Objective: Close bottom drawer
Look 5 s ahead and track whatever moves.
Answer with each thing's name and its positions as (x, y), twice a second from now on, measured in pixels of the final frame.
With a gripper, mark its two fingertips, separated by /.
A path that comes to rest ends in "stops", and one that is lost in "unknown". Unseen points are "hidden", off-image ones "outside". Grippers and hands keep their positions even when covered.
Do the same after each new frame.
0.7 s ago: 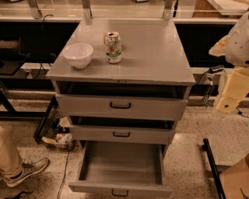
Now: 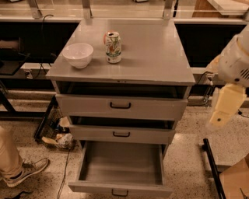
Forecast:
robot gripper with yellow fingers: (208, 125)/(214, 129) (196, 152)/(201, 155) (184, 178)/(188, 182) outside outside outside outside outside outside outside outside

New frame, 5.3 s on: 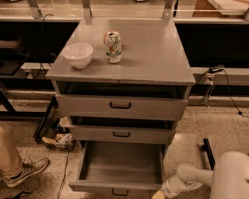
grey drawer with black handle: (121, 168) (121, 167) (121, 166) (121, 165) (121, 163) (121, 160) (121, 155) (121, 155) (122, 152) (122, 150) (122, 146)
robot gripper with yellow fingers: (153, 197)/(156, 197) (153, 196)/(155, 197) (152, 196)/(154, 197) (151, 195)/(153, 197) (149, 194)/(151, 197) (146, 191)/(149, 194) (144, 185)/(146, 190) (142, 181)/(145, 186) (141, 174)/(143, 178) (141, 171)/(143, 175) (141, 167)/(143, 171)

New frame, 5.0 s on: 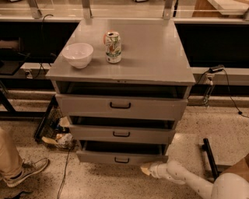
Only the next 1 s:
robot gripper with yellow fingers: (141, 167)/(143, 171) (143, 161)/(145, 165) (143, 159)/(145, 162)

